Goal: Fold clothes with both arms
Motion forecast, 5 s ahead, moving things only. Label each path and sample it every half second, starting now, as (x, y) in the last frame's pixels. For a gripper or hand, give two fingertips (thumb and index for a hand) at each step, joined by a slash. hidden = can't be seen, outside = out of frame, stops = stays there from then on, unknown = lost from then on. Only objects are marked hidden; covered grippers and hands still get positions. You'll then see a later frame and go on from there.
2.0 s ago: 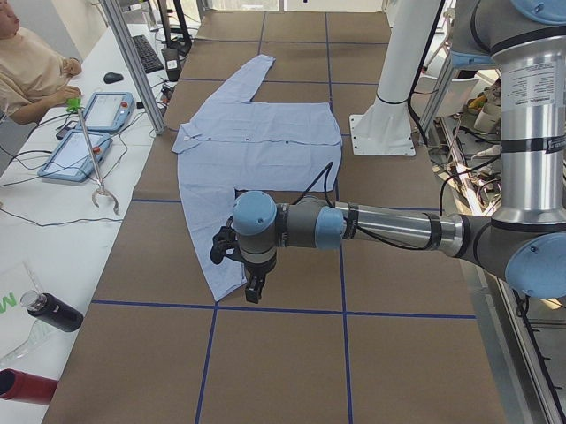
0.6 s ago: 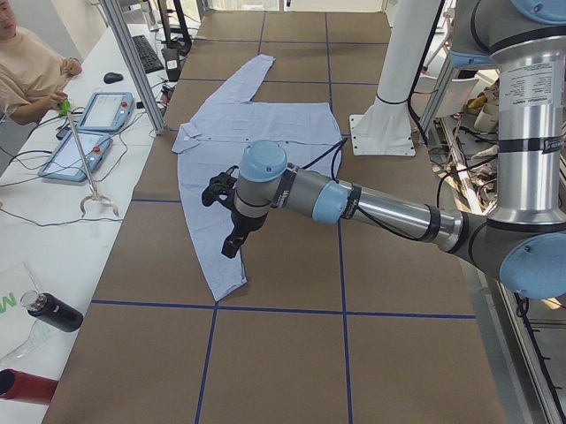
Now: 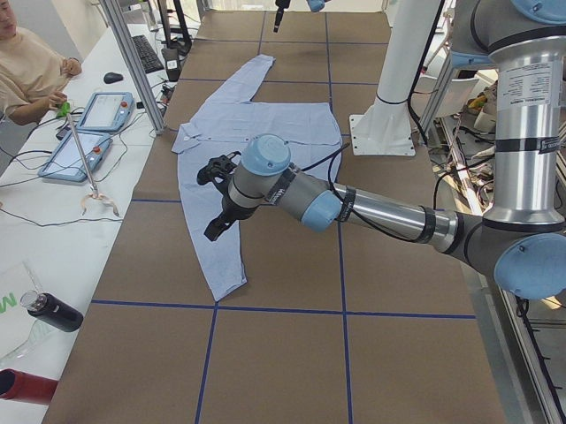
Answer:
hand on the left: (63, 95)/(66, 101) (71, 78)/(76, 85) (73, 71)/(80, 79) stops
robot's right gripper: (275, 34)/(277, 28) (267, 54)/(270, 48) (267, 58)/(270, 53) (270, 61)/(272, 56) (270, 62)/(272, 58) (270, 60)/(270, 60) (258, 61)/(258, 61) (243, 77)/(244, 77) (229, 100)/(229, 100) (224, 119)/(225, 119) (228, 131)/(229, 129)

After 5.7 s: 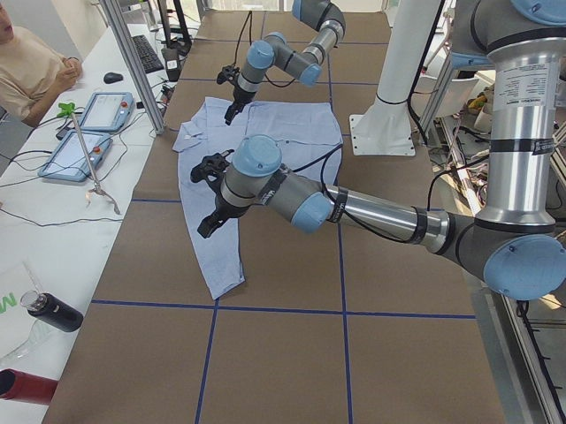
light blue shirt: (246, 163) (246, 163) (246, 163) (246, 163) (246, 163) (246, 163) (246, 163) (246, 162) (248, 158) (251, 155) (253, 151)
robot's left gripper: (208, 234)/(233, 214) (205, 225)/(231, 208) (207, 247)/(230, 230) (214, 282)/(235, 262) (226, 286)/(241, 265) (234, 287)/(246, 266) (236, 285)/(242, 270) (237, 277)/(238, 275) (238, 251)/(238, 250) (226, 199)/(226, 198) (231, 140)/(232, 140)
robot's right gripper: (228, 124)/(238, 113) (226, 84)/(234, 74) (241, 42)/(243, 33) (258, 22)/(258, 14) (267, 10)/(265, 4) stops

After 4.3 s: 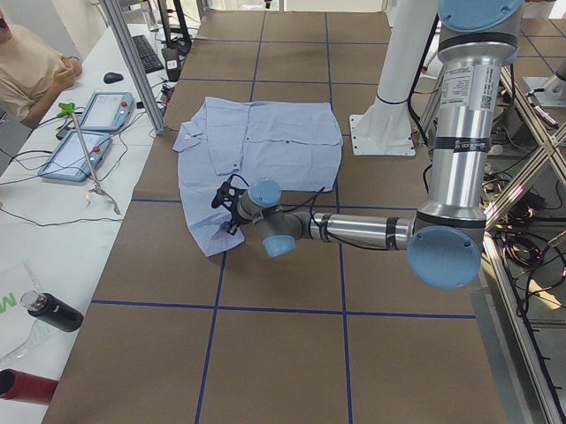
light blue shirt: (249, 156) (252, 153) (255, 150) (258, 146) stops
robot's left gripper: (231, 225)/(232, 224) (225, 166)/(225, 166) (241, 118)/(241, 118) (244, 103)/(245, 103) (251, 109)/(251, 102) (256, 108)/(262, 92) (269, 115)/(277, 99) (279, 141)/(287, 124) (295, 173)/(300, 155) (318, 187)/(320, 170) (323, 191)/(324, 176)
robot's right gripper: (268, 10)/(266, 4) (268, 10)/(266, 4) (268, 10)/(266, 4) (268, 10)/(266, 4) (267, 11)/(265, 5) (266, 10)/(266, 4) (274, 15)/(276, 11) (287, 41)/(291, 36) (304, 65)/(308, 58) (311, 72)/(315, 65) (311, 72)/(315, 65)

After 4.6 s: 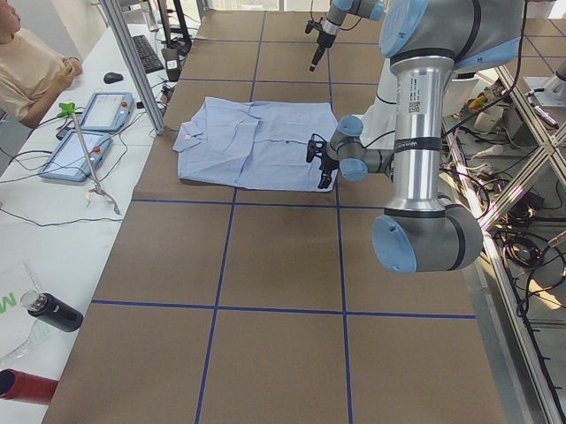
hand on the left: (67, 67)/(73, 69) (67, 67)/(73, 69) (67, 67)/(73, 69) (67, 67)/(74, 69) (69, 67)/(75, 70) (63, 63)/(69, 63) (20, 36)/(24, 27) (11, 31)/(16, 19) (15, 35)/(22, 22) (31, 43)/(36, 33) (45, 51)/(50, 44)
robot's left gripper: (319, 188)/(321, 170) (324, 191)/(324, 177) (324, 192)/(324, 180) (324, 193)/(325, 183) (325, 187)/(325, 187) (325, 185)/(325, 185) (324, 182)/(324, 182) (322, 179)/(322, 178) stops
robot's right gripper: (311, 72)/(315, 65) (311, 72)/(315, 65) (311, 72)/(315, 65) (311, 72)/(315, 65) (312, 72)/(316, 65) (315, 75)/(319, 68) (321, 83)/(325, 77) (322, 96)/(324, 92) (322, 103)/(325, 99) (326, 105)/(328, 102) (327, 106)/(328, 104)

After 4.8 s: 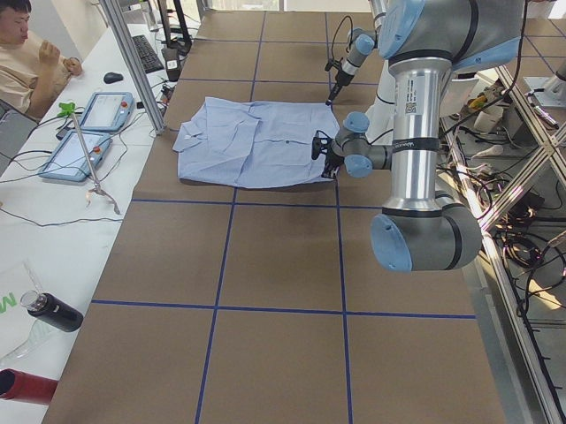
light blue shirt: (258, 144) (258, 142) (257, 140) (262, 137) (274, 133) (274, 136) (268, 138) (263, 138) (259, 139) stops
hand on the left: (42, 49)/(46, 41) (53, 56)/(59, 52) (65, 63)/(72, 64) (55, 58)/(59, 59) (16, 37)/(13, 32) (8, 33)/(1, 26) (10, 35)/(4, 29) (12, 37)/(10, 31) (17, 37)/(20, 32) (20, 38)/(28, 34) (16, 40)/(23, 36)
robot's left gripper: (323, 177)/(323, 176) (323, 176)/(323, 176) (324, 171)/(324, 171) (333, 149)/(333, 148) (352, 119)/(352, 119) (317, 116)/(317, 115) (264, 137)/(264, 137) (240, 156)/(240, 156) (231, 160)/(231, 160) (227, 167)/(227, 167) (222, 169)/(228, 163)
robot's right gripper: (327, 106)/(328, 103) (327, 107)/(328, 105) (326, 105)/(326, 105) (330, 80)/(330, 80) (337, 55)/(337, 54) (313, 58)/(313, 58) (276, 65)/(276, 65) (246, 82)/(246, 82) (235, 86)/(235, 86) (234, 92)/(234, 92) (232, 91)/(234, 88)

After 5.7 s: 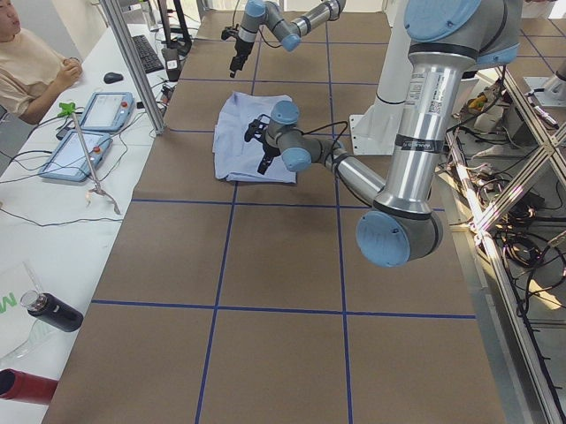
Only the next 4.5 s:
light blue shirt: (255, 140) (255, 140) (255, 140) (255, 140) (255, 140) (252, 141) (247, 144) (242, 144) (238, 144) (237, 145)
robot's left gripper: (261, 173)/(271, 156) (288, 181)/(294, 165) (291, 183)/(294, 172) (289, 183)/(292, 174) (290, 182)/(292, 176) (291, 179)/(291, 178) (265, 189)/(265, 189) (211, 194)/(211, 194) (183, 181)/(183, 180) (182, 176)/(189, 168)
robot's right gripper: (232, 78)/(240, 71) (232, 78)/(240, 71) (232, 78)/(240, 71) (233, 78)/(240, 71) (233, 78)/(240, 71) (233, 78)/(240, 71) (232, 78)/(240, 71) (232, 78)/(239, 71) (232, 78)/(239, 71) (238, 87)/(247, 82)

